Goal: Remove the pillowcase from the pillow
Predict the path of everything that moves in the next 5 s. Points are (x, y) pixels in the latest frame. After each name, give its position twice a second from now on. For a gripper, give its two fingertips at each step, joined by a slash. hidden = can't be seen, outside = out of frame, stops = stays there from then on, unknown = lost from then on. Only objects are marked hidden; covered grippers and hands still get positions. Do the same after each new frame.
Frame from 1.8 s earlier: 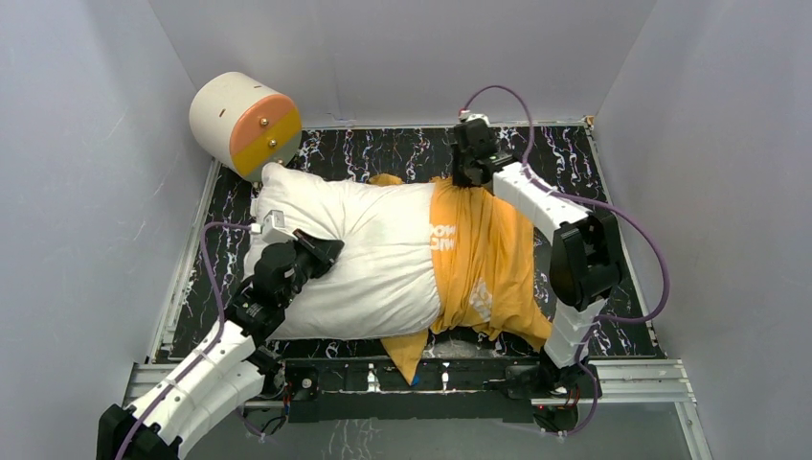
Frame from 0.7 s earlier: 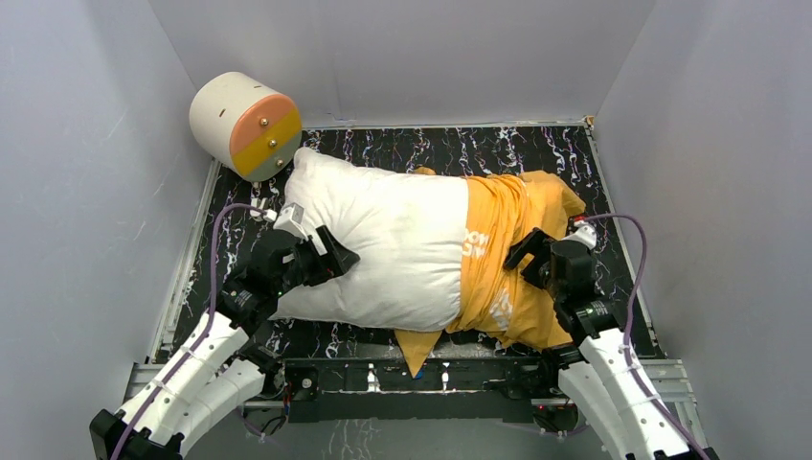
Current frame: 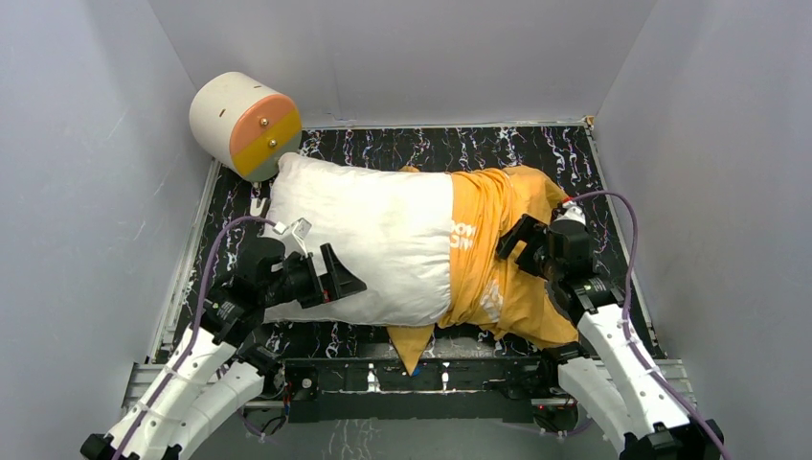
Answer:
white pillow: (397, 247) (393, 246) (395, 240) (396, 224) (395, 202) (397, 186) (388, 195) (375, 208) (362, 225) (363, 243) (354, 258)
orange pillowcase: (501, 259) (500, 260) (500, 259) (499, 253) (499, 227) (515, 216) (520, 217) (518, 219) (504, 234) (491, 266) (488, 282)
robot's left gripper: (340, 293)/(366, 285) (298, 313)/(325, 292) (334, 299)/(349, 276) (348, 266)/(349, 265) (357, 214)/(358, 213) (371, 194)/(372, 193) (356, 195)/(357, 195) (326, 213)/(328, 212) (313, 253)/(315, 252) (281, 263)/(307, 253) (305, 220)/(347, 215)
robot's right gripper: (494, 243)/(522, 256) (494, 250)/(521, 264) (494, 251)/(518, 266) (489, 253)/(517, 265) (471, 253)/(491, 246) (436, 274)/(462, 269) (499, 248)/(499, 248) (550, 244)/(550, 244) (506, 249)/(530, 253) (452, 221)/(484, 219) (434, 254)/(460, 252)

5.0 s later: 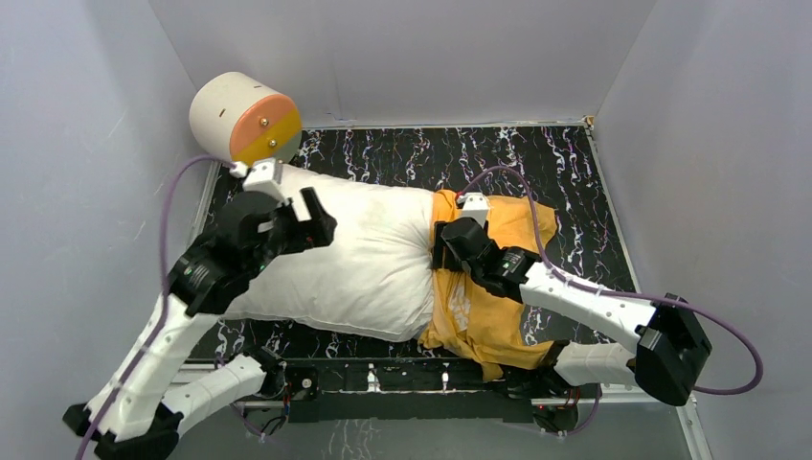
orange pillowcase: (488, 282) (490, 282) (482, 277) (473, 270) (471, 264) (476, 263) (482, 262) (478, 266) (473, 271) (478, 251) (475, 237)
robot's left gripper: (295, 225)/(335, 219) (350, 219)/(382, 222) (360, 241)/(361, 241) (350, 243)/(352, 243) (339, 243)/(341, 242) (342, 242)/(344, 241) (342, 242)/(344, 241) (343, 242)/(345, 242) (343, 243)/(345, 242) (341, 243)/(343, 242) (322, 235)/(323, 235)
robot's right gripper: (434, 255)/(460, 253) (447, 238)/(479, 236) (513, 222)/(548, 237) (477, 215)/(491, 228) (512, 203)/(542, 220) (486, 245)/(502, 266) (510, 240)/(510, 240) (560, 247)/(560, 247) (515, 247)/(535, 272) (495, 258)/(495, 259) (562, 216)/(562, 216)

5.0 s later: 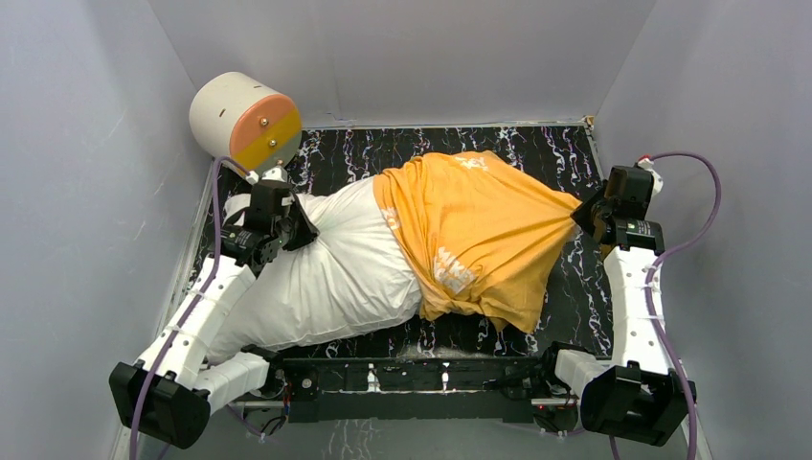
robot's left gripper: (313, 232)/(314, 231) (321, 235)/(323, 234) (323, 235)/(325, 235) (324, 235)/(325, 235) (313, 235)/(315, 234) (307, 237)/(315, 234) (317, 220)/(343, 220) (368, 247)/(396, 263) (366, 252)/(395, 266) (361, 252)/(388, 261) (359, 258)/(379, 260)
robot's right gripper: (581, 214)/(581, 214) (528, 220)/(542, 234) (512, 257)/(529, 284) (505, 271)/(505, 271) (589, 211)/(589, 211) (547, 211)/(562, 227) (539, 227)/(560, 257) (522, 259)/(529, 295) (510, 279)/(510, 309) (542, 253)/(542, 253) (577, 234)/(577, 234)

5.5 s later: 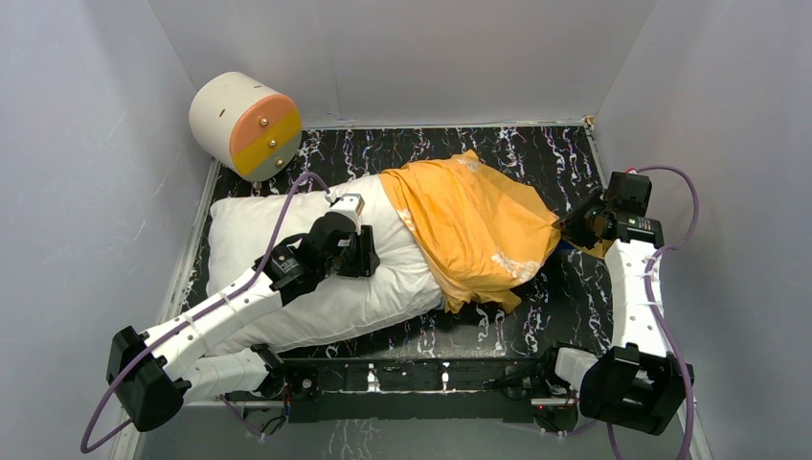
white pillow: (357, 259) (357, 259) (357, 259) (357, 259) (356, 259) (355, 260) (352, 260) (382, 241) (400, 230) (384, 235) (380, 240)
orange pillowcase: (473, 229) (481, 233) (487, 236) (488, 236) (489, 237) (491, 243) (490, 260) (514, 250) (528, 245) (511, 248) (503, 251)
robot's left gripper: (361, 259)/(376, 261) (362, 259)/(377, 261) (363, 259)/(377, 261) (364, 260)/(378, 262) (363, 260)/(377, 262) (361, 260)/(374, 262) (356, 263)/(369, 265) (354, 266)/(356, 267) (359, 209)/(397, 221) (372, 186)/(402, 198) (380, 201)/(381, 201)
robot's right gripper: (554, 223)/(559, 229) (514, 217)/(534, 234) (509, 188)/(524, 213) (492, 142)/(511, 169) (485, 177)/(502, 203) (455, 187)/(475, 209) (479, 208)/(479, 208) (535, 181)/(535, 181) (529, 174)/(529, 174) (515, 177)/(515, 177) (522, 177)/(523, 177)

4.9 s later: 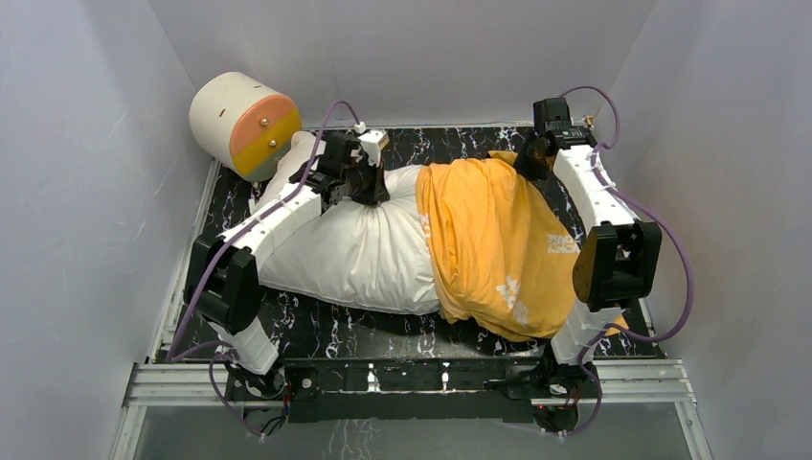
white pillow: (381, 239) (378, 245) (374, 250) (369, 254) (364, 262) (355, 273) stops
orange pillowcase: (502, 249) (506, 258) (505, 260) (503, 259) (498, 258) (483, 253) (490, 257) (490, 259) stops
robot's left gripper: (385, 199)/(387, 200) (383, 205)/(384, 205) (381, 205)/(383, 205) (373, 206)/(374, 205) (360, 225)/(362, 224) (335, 233)/(337, 232) (336, 232)/(338, 231) (337, 232)/(338, 231) (336, 233)/(338, 232) (328, 235)/(329, 235) (327, 235)/(329, 235)
robot's right gripper: (516, 175)/(517, 175) (539, 195)/(543, 200) (553, 196)/(553, 196) (595, 189)/(595, 189) (531, 157)/(531, 157) (562, 154)/(562, 154) (537, 159)/(548, 168) (478, 175)/(500, 199) (480, 183)/(489, 195) (508, 162)/(512, 166) (465, 183)/(482, 204)

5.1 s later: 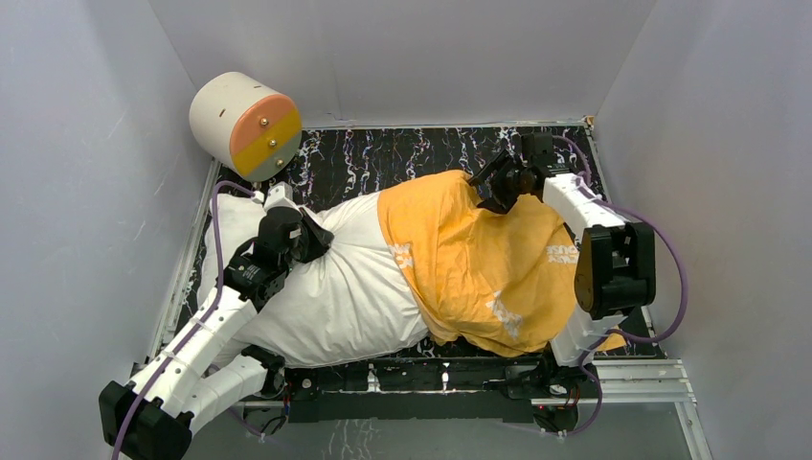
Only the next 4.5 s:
white pillow: (351, 276) (351, 276) (350, 275) (353, 274) (349, 264) (340, 247) (333, 235) stops
orange pillowcase: (486, 263) (491, 262) (493, 262) (503, 269) (505, 261) (503, 242) (501, 227) stops
robot's left gripper: (327, 235)/(329, 235) (326, 237)/(327, 237) (322, 240)/(323, 239) (319, 236)/(334, 230) (356, 240)/(386, 245) (358, 241)/(397, 261) (376, 280)/(408, 304) (386, 282)/(390, 285) stops
robot's right gripper: (465, 185)/(479, 204) (510, 176)/(510, 176) (553, 124)/(553, 124) (475, 214)/(505, 224) (468, 277)/(491, 284) (456, 237)/(456, 237) (458, 210)/(479, 214) (450, 270)/(468, 273) (429, 269)/(437, 269) (412, 287)/(421, 287)

